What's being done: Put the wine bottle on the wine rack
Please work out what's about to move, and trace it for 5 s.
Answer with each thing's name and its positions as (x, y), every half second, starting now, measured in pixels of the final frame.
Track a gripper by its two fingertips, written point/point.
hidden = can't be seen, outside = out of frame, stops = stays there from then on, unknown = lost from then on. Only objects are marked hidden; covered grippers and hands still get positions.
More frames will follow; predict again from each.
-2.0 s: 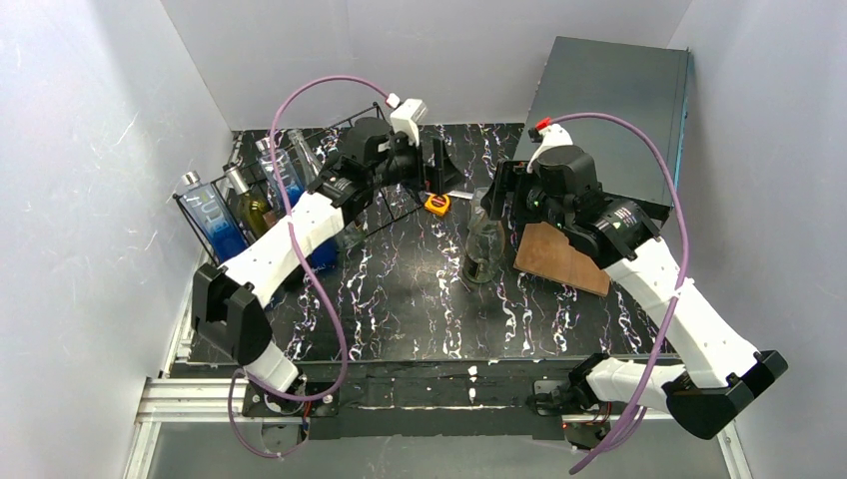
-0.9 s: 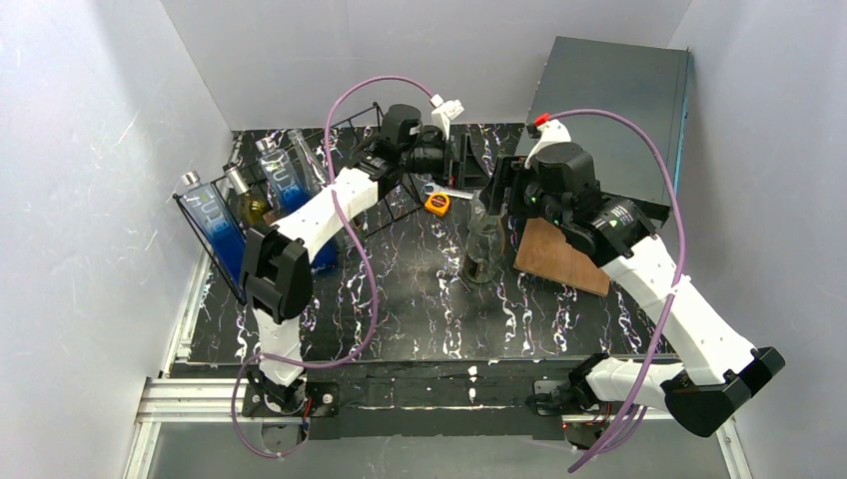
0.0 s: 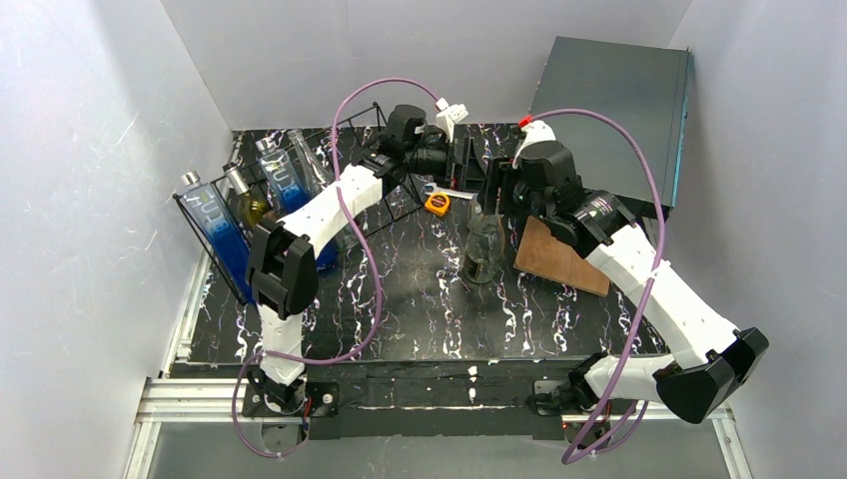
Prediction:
robot's left gripper: (476, 185)/(495, 189) (474, 175)/(496, 180) (471, 163)/(494, 168) (461, 159)/(485, 161) (454, 179)/(479, 179) (434, 172)/(462, 178) (420, 197)/(447, 208) (459, 215)/(495, 239) (466, 214)/(501, 234) (481, 209)/(506, 220) (485, 209)/(504, 217)
robot's right gripper: (480, 195)/(508, 194) (483, 192)/(507, 191) (482, 190)/(509, 189) (483, 183)/(516, 181) (484, 184)/(517, 182) (495, 190)/(534, 187) (527, 218)/(572, 214) (548, 245)/(593, 242) (556, 247)/(602, 246) stops

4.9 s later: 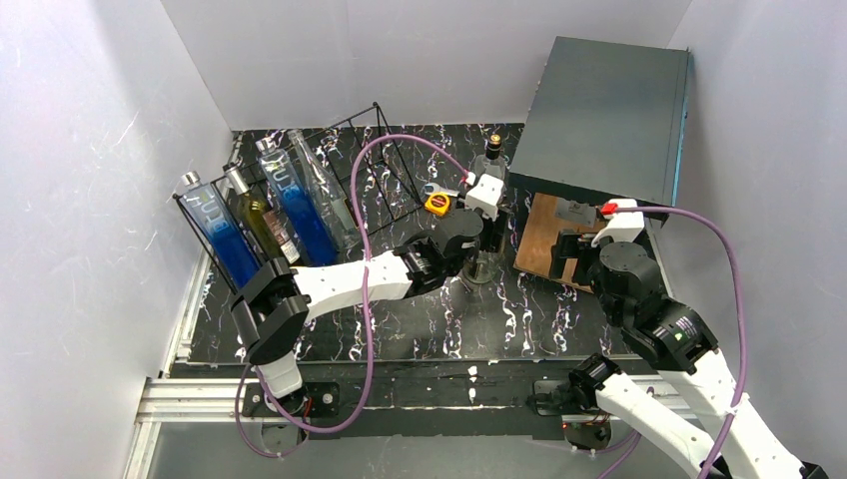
round clear wine bottle: (484, 243) (477, 242) (461, 239) (431, 212) (427, 206) (428, 201) (430, 199) (434, 201) (423, 206) (404, 201) (383, 186)
robot's left gripper: (484, 210)/(503, 218) (485, 209)/(503, 217) (463, 205)/(481, 213) (415, 170)/(433, 173) (397, 121)/(398, 121) (378, 155)/(413, 159) (383, 152)/(422, 159) (423, 173)/(453, 185) (431, 166)/(446, 173) (408, 176)/(425, 179) (388, 165)/(407, 167)

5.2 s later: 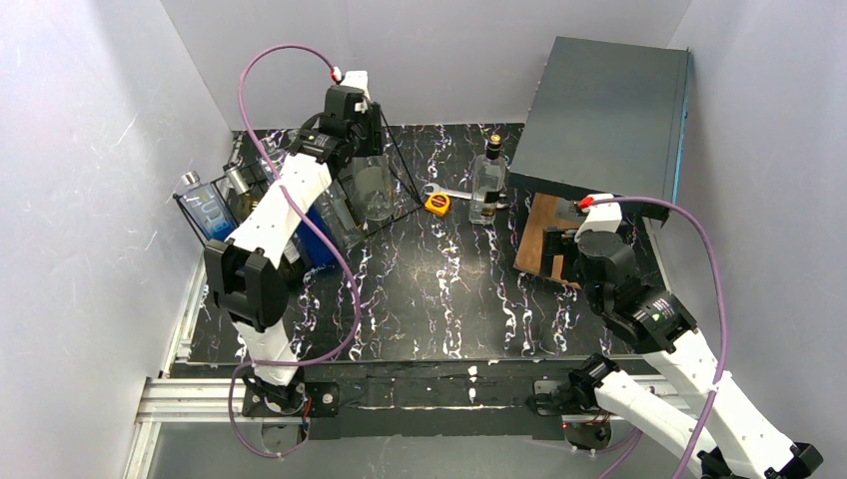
robot's left gripper: (358, 142)/(377, 141) (349, 150)/(367, 148) (346, 154)/(363, 150) (342, 150)/(359, 146) (338, 149)/(355, 144) (334, 149)/(355, 144) (330, 155)/(360, 149) (329, 143)/(362, 136) (368, 165)/(390, 169) (384, 186)/(398, 191) (383, 201)/(397, 207)
robot's right gripper: (545, 248)/(590, 245) (543, 248)/(588, 245) (543, 249)/(587, 245) (542, 249)/(587, 245) (541, 249)/(585, 246) (541, 249)/(584, 246) (541, 249)/(585, 246) (541, 249)/(585, 246) (537, 250)/(581, 246) (519, 239)/(561, 234) (491, 200)/(532, 194)

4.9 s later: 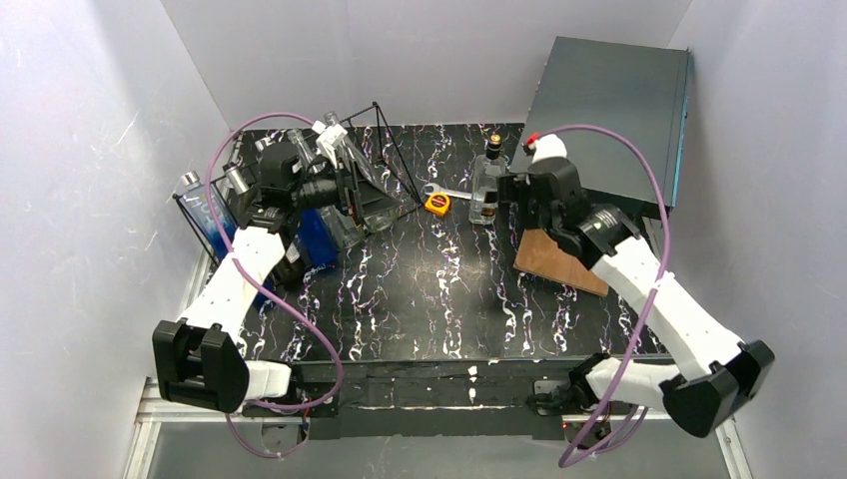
square clear bottle with dark cap: (487, 183) (487, 183) (487, 183) (487, 183) (487, 183) (487, 183) (485, 181) (480, 179) (469, 180) (458, 184) (433, 161)
robot's left gripper: (384, 197)/(399, 202) (382, 200)/(397, 209) (388, 205)/(404, 216) (398, 211)/(415, 225) (431, 191)/(454, 208) (462, 164)/(482, 180) (480, 153)/(499, 169) (487, 146)/(495, 151) (472, 149)/(481, 154) (459, 150)/(468, 154) (439, 138)/(449, 140)
robot's right gripper: (503, 209)/(545, 204) (481, 192)/(520, 187) (471, 175)/(504, 169) (489, 167)/(529, 162) (533, 171)/(579, 168) (539, 201)/(585, 196) (537, 217)/(581, 212) (543, 221)/(588, 217) (543, 232)/(586, 227) (543, 235)/(586, 231) (539, 239)/(582, 235)

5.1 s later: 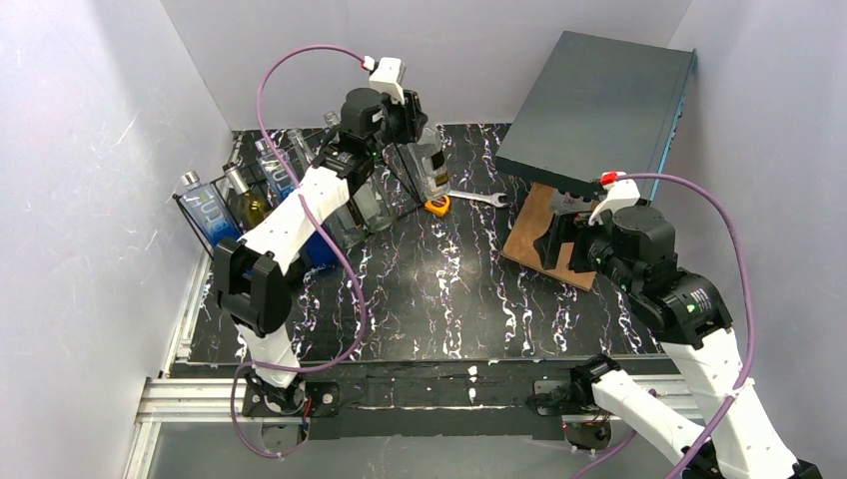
square clear bottle with dark cap: (427, 156) (411, 158) (398, 161) (397, 164) (398, 170) (397, 171) (395, 169) stops
robot's left gripper: (416, 114)/(426, 116) (394, 119)/(404, 119) (384, 122)/(394, 122) (376, 126)/(385, 125) (377, 138)/(387, 136) (375, 138)/(384, 136) (375, 132)/(384, 130) (372, 128)/(381, 125) (365, 132)/(387, 126) (356, 129)/(381, 124) (343, 121)/(373, 116)
robot's right gripper: (536, 241)/(579, 237) (534, 240)/(575, 237) (533, 240)/(574, 237) (531, 242)/(572, 238) (527, 241)/(568, 238) (524, 243)/(565, 240) stops

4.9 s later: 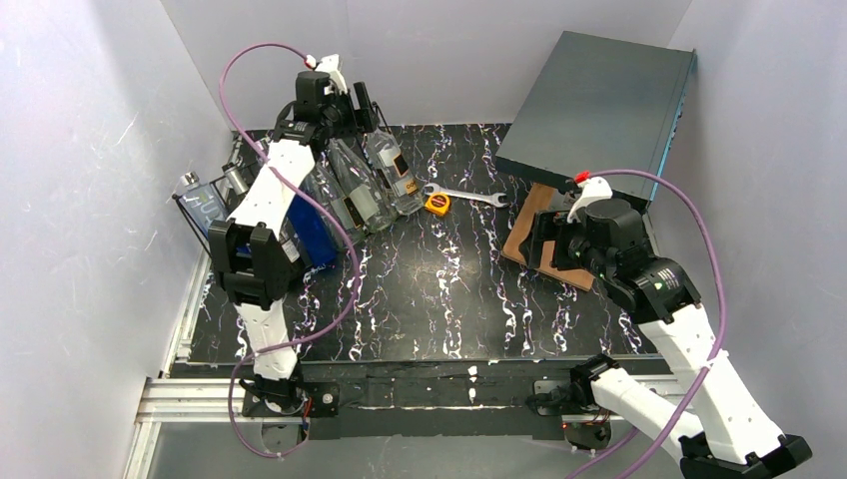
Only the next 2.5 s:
robot's left gripper: (351, 124)/(378, 120) (337, 116)/(368, 112) (311, 159)/(344, 160) (258, 204)/(298, 220) (214, 233)/(261, 253) (210, 239)/(258, 258)
robot's right gripper: (522, 245)/(562, 242) (523, 245)/(563, 241) (532, 237)/(573, 232) (572, 214)/(619, 205) (619, 213)/(673, 206) (625, 216)/(678, 210)

